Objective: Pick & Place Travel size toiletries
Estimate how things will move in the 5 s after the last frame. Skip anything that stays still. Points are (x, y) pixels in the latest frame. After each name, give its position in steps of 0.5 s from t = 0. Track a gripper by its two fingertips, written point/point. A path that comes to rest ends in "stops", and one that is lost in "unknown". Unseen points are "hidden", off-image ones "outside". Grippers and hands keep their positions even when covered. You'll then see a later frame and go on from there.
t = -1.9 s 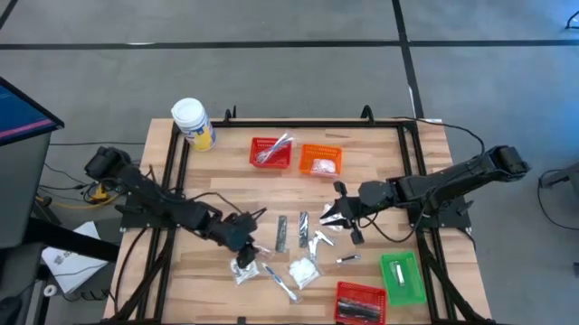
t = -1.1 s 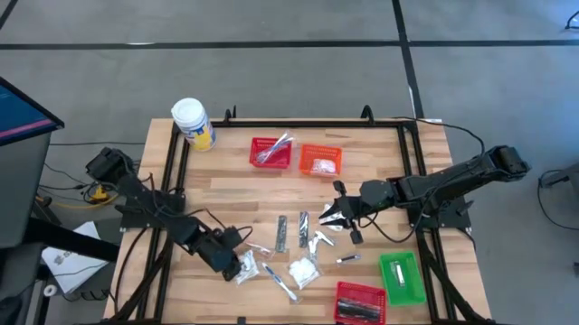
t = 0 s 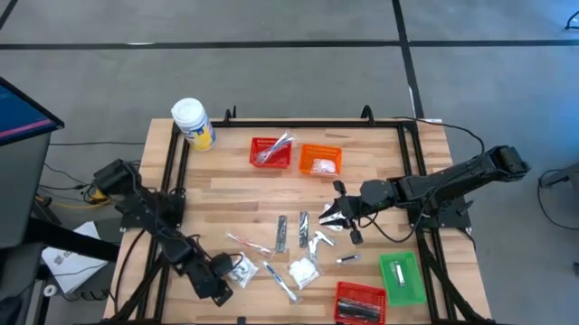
bag of cotton balls: (242, 270) (246, 267) (249, 259) (250, 255) (251, 255) (251, 255) (251, 254) (262, 224) (270, 211) stops
robot's left gripper: (224, 294)/(226, 297) (235, 279)/(235, 279) (241, 239)/(242, 240) (232, 258)/(234, 259) (234, 260)/(242, 267) (240, 258)/(243, 262) (241, 262)/(241, 262) (257, 231)/(257, 231) (266, 212)/(266, 212) stops
robot's right gripper: (320, 224)/(319, 219) (320, 224)/(319, 218) (320, 224)/(319, 218) (320, 224)/(319, 219) (320, 224)/(319, 219) (320, 224)/(319, 219) (318, 224)/(316, 219) (294, 218)/(293, 213) (290, 209)/(289, 204) (289, 212)/(288, 195) (290, 223)/(287, 200)

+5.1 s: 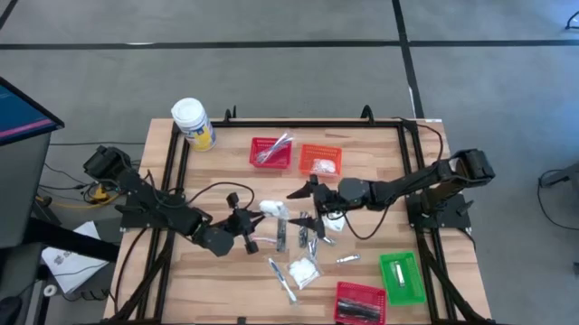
bag of cotton balls: (273, 209) (275, 206) (275, 206) (278, 188) (306, 172) (304, 195) (299, 214) (293, 223) (284, 227) (280, 227) (267, 230)
robot's left gripper: (268, 213)/(268, 213) (270, 211)/(270, 211) (270, 212)/(271, 213) (254, 204)/(257, 210) (258, 198)/(261, 212) (274, 219)/(273, 232) (275, 213)/(274, 226) (272, 226)/(269, 239) (272, 222)/(269, 240) stops
robot's right gripper: (288, 220)/(287, 198) (283, 214)/(284, 198) (284, 205)/(284, 203) (286, 188)/(286, 188) (320, 174)/(320, 173) (313, 196)/(313, 196) (303, 210)/(303, 210) (300, 221)/(300, 221) (291, 224)/(291, 224) (285, 224)/(285, 224) (276, 229)/(276, 228)

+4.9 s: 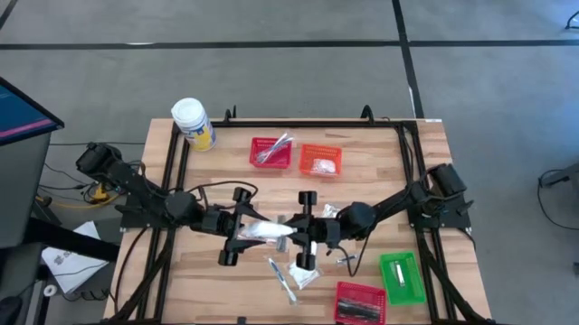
bag of cotton balls: (267, 230) (267, 229) (262, 224) (238, 216) (253, 219) (267, 222) (282, 226) (283, 218) (283, 215) (283, 213) (288, 201)
robot's left gripper: (270, 221)/(266, 242) (269, 226)/(267, 236) (265, 227)/(264, 228) (242, 217)/(242, 218) (258, 219)/(258, 220) (279, 230)/(279, 231) (278, 230)/(278, 231) (280, 220)/(280, 221) (280, 218)/(280, 218) (280, 213)/(280, 216) (273, 200)/(275, 217)
robot's right gripper: (276, 228)/(276, 228) (275, 228)/(275, 227) (272, 227)/(272, 220) (279, 203)/(282, 183) (292, 201)/(290, 183) (294, 213)/(291, 196) (284, 219)/(281, 204) (287, 219)/(284, 204) (284, 215)/(283, 207) (285, 209)/(285, 208) (286, 197)/(286, 197)

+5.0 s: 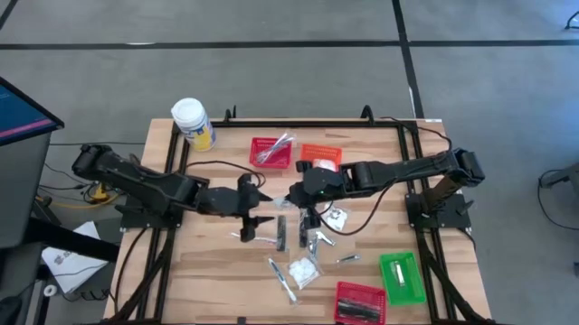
bag of cotton balls: (288, 201) (297, 172) (316, 151) (322, 151) (324, 157) (327, 161) stops
robot's right gripper: (286, 197)/(286, 197) (297, 169)/(297, 169) (319, 143)/(319, 143) (320, 152)/(320, 152) (327, 153)/(327, 153) (328, 157)/(329, 154) (323, 157)/(325, 147) (318, 175)/(318, 165) (316, 184)/(315, 173) (330, 194)/(329, 183) (341, 199)/(338, 188)

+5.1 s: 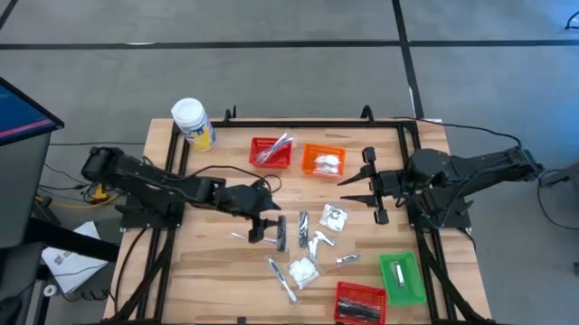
robot's left gripper: (281, 210)/(281, 223) (282, 218)/(282, 227) (281, 222)/(281, 229) (304, 218)/(303, 226) (322, 226)/(321, 233) (327, 235)/(325, 242) (329, 237)/(325, 248) (327, 235)/(324, 246) (326, 236)/(324, 244) (325, 237)/(324, 240) (324, 235)/(323, 238)
robot's right gripper: (340, 196)/(338, 185) (333, 193)/(331, 182) (331, 187)/(330, 176) (327, 173)/(327, 163) (332, 173)/(332, 163) stops

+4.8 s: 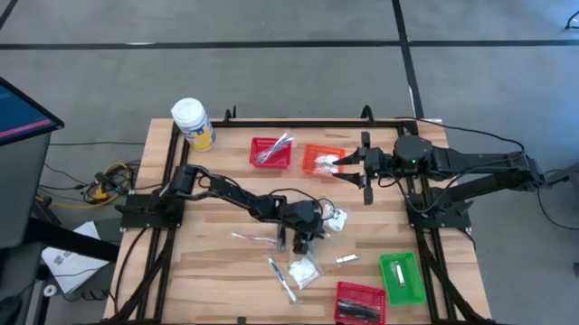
silver nail clipper: (323, 235) (314, 226) (300, 217) (290, 216) (280, 222) (277, 222) (278, 219) (279, 217) (278, 214) (278, 211) (277, 208)
robot's left gripper: (325, 235)/(324, 238) (316, 224)/(315, 227) (299, 212)/(298, 215) (285, 212)/(284, 216) (277, 219)/(276, 223) (275, 220)/(275, 224) (276, 217)/(276, 221) (277, 215)/(277, 219) (277, 213)/(277, 217) (277, 212)/(277, 216) (276, 200)/(277, 211)
robot's right gripper: (332, 174)/(333, 164) (331, 175)/(331, 165) (319, 178)/(319, 168) (304, 193)/(303, 182) (294, 212)/(291, 197) (282, 227)/(279, 208) (283, 230)/(279, 211) (277, 231)/(273, 211) (278, 229)/(274, 210) (276, 221)/(274, 213) (276, 214)/(275, 209)

